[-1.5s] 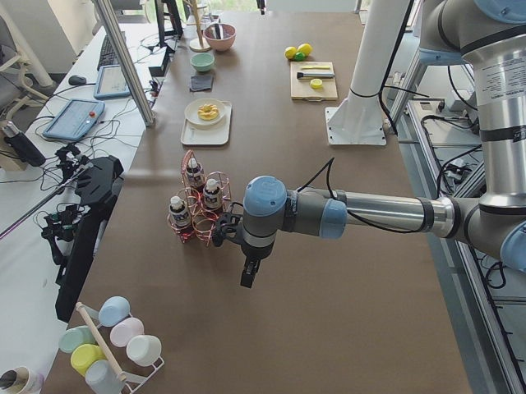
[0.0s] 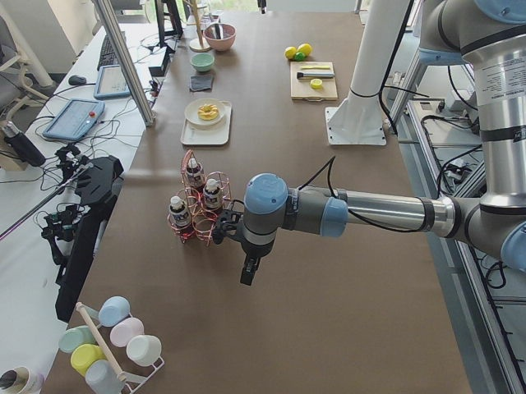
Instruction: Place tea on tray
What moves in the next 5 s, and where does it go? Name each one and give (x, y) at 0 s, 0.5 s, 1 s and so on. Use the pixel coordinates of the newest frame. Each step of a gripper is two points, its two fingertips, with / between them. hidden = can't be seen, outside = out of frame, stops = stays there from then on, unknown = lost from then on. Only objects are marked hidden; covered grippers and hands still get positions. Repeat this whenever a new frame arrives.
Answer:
robot's left gripper: (248, 280)/(258, 252) (249, 281)/(258, 253) (248, 280)/(258, 252) (240, 247)/(247, 222) (236, 214)/(243, 191) (224, 205)/(231, 185) (212, 190)/(221, 172) (212, 187)/(220, 171) (210, 188)/(217, 174) (211, 189)/(218, 176) (210, 186)/(213, 179)

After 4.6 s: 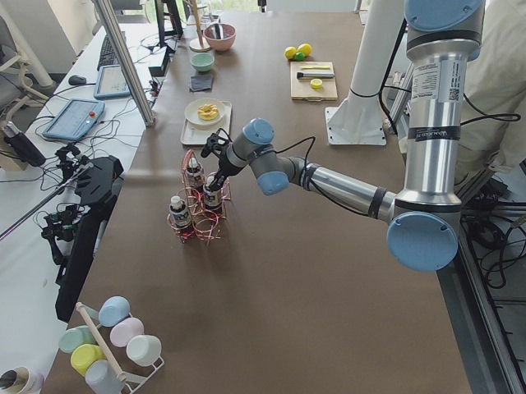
tea bottle with white cap: (213, 196) (211, 195) (209, 190) (213, 177) (220, 160) (227, 142) (241, 120) (251, 110) (257, 108) (262, 106) (265, 107)
robot's left gripper: (211, 188)/(217, 177) (209, 186)/(212, 179) (206, 180)/(210, 173) (206, 166)/(209, 158) (220, 151)/(224, 142) (224, 132)/(228, 124) (236, 108)/(239, 101) (254, 90)/(256, 85) (258, 87)/(260, 82) (264, 93)/(265, 88) (267, 94)/(268, 89)

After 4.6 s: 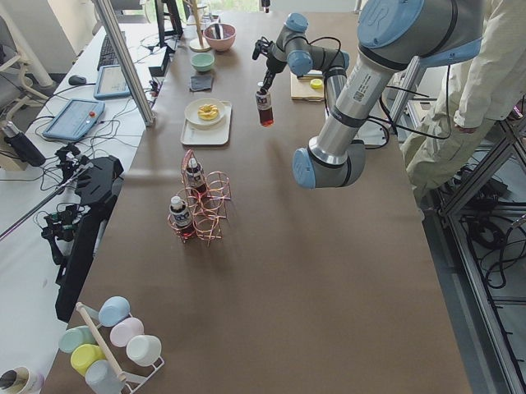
robot's left gripper: (265, 93)/(266, 88) (267, 94)/(268, 89) (268, 94)/(269, 90) (268, 95)/(269, 90) (268, 95)/(272, 82) (258, 93)/(262, 78) (245, 120)/(251, 105) (242, 139)/(247, 123) (237, 152)/(242, 136) (238, 163)/(244, 145) (239, 163)/(245, 144)
robot's right gripper: (266, 15)/(263, 9) (266, 15)/(263, 10) (266, 15)/(263, 10) (266, 15)/(263, 10) (263, 14)/(260, 8) (254, 14)/(252, 9) (257, 36)/(257, 31) (265, 64)/(265, 56) (269, 80)/(269, 71) (269, 90)/(268, 81) (270, 94)/(269, 85)

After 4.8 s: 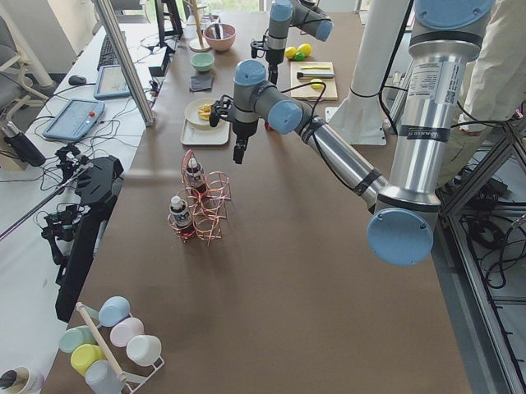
tea bottle with white cap: (271, 109) hidden hidden hidden (232, 104) (224, 109) (214, 114) (204, 120) stops
robot's left gripper: (239, 163)/(245, 144) (239, 165)/(245, 146) (239, 166)/(244, 147) (242, 165)/(247, 146) (259, 185)/(263, 164) (263, 196)/(265, 173) (263, 196)/(265, 172) (263, 196)/(265, 172) (262, 201)/(264, 177) (263, 232)/(267, 207) (262, 239)/(265, 214)
robot's right gripper: (269, 92)/(268, 83) (269, 95)/(268, 87) (269, 94)/(268, 90) (254, 86)/(253, 82) (217, 89)/(218, 85) (199, 99)/(200, 94) (198, 104)/(199, 99) (196, 104)/(198, 94) (191, 79)/(196, 69) (211, 44)/(212, 36) (238, 23)/(236, 15)

